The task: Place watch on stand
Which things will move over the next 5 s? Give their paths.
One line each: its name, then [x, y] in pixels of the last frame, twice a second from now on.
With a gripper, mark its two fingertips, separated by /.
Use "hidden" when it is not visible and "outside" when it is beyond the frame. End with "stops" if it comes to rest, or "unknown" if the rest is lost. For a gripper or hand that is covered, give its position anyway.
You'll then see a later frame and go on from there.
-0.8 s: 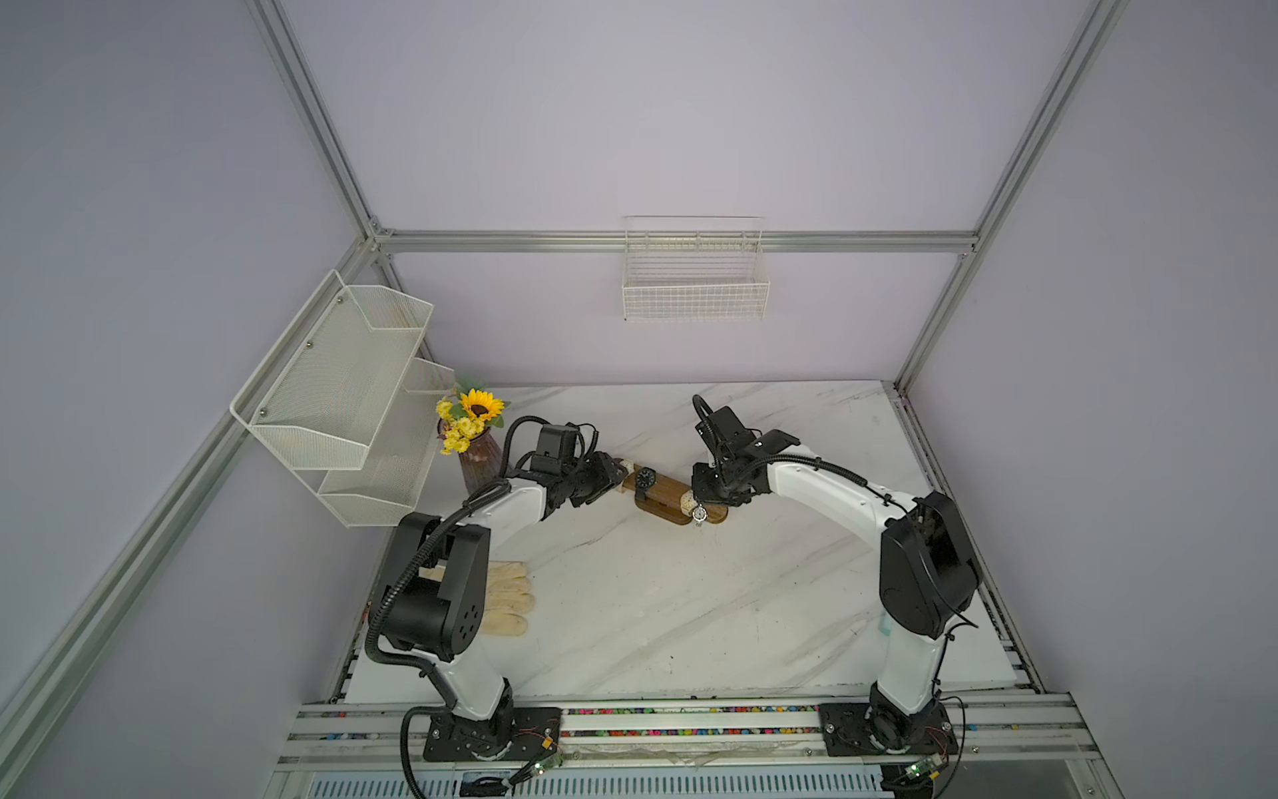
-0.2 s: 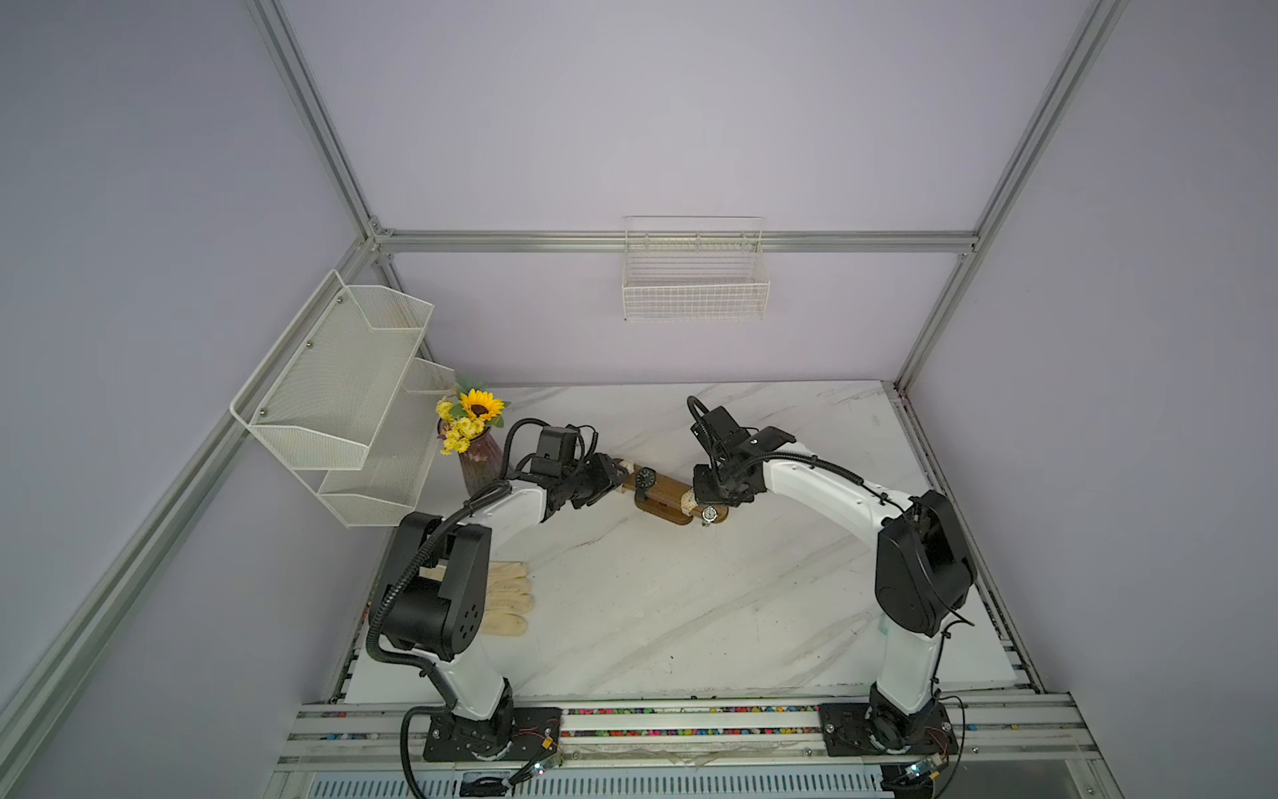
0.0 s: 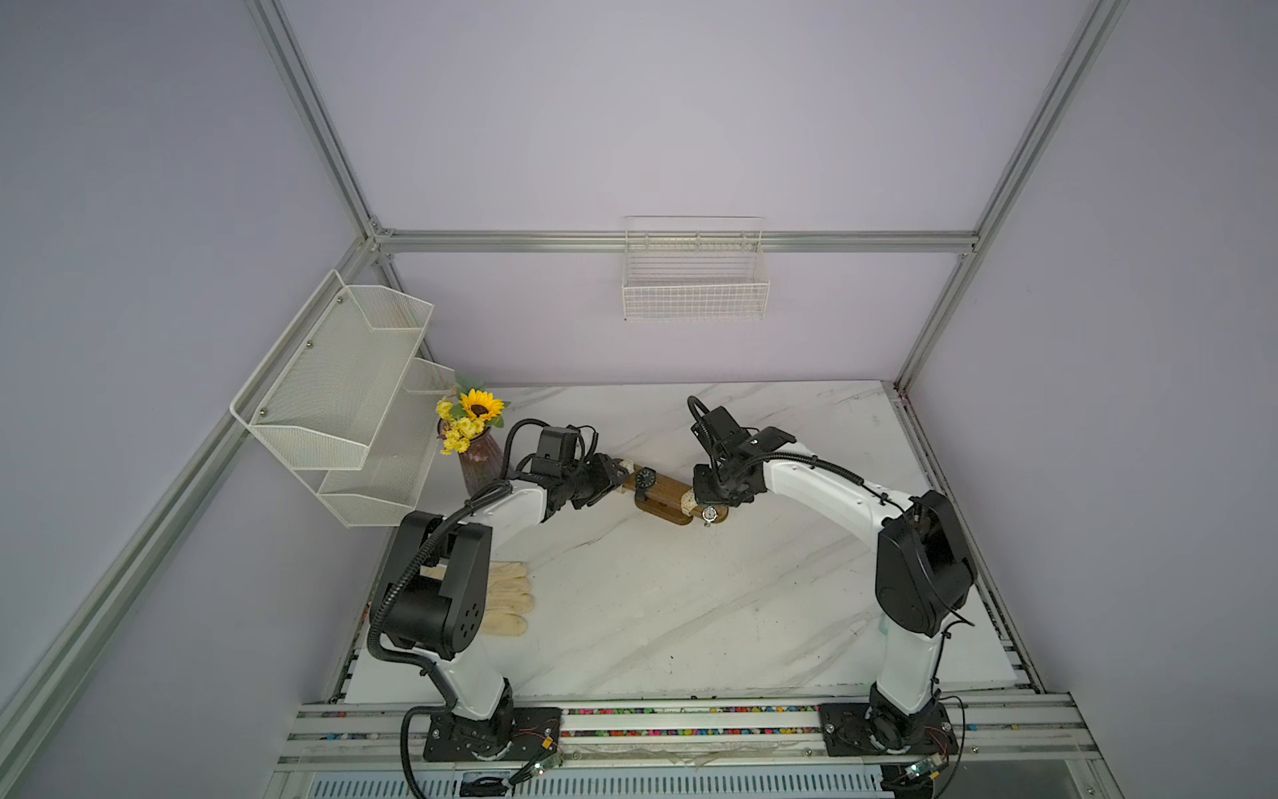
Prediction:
robot's left gripper: [614, 484]/[628, 473] [615, 485]/[628, 475] [615, 486]/[629, 476] [615, 489]/[629, 478] [616, 489]/[629, 478] [616, 489]/[630, 479] [617, 489]/[630, 479] [617, 490]/[631, 480] [617, 491]/[631, 480] [616, 491]/[631, 478] [588, 459]/[628, 444]
robot's right gripper: [707, 496]/[711, 496] [708, 489]/[711, 490] [711, 490]/[712, 491] [709, 492]/[710, 492] [711, 490]/[712, 490] [717, 480]/[718, 480] [718, 478]/[718, 478] [717, 476]/[717, 477] [721, 474]/[721, 475] [731, 472]/[736, 476] [760, 445]/[801, 459]

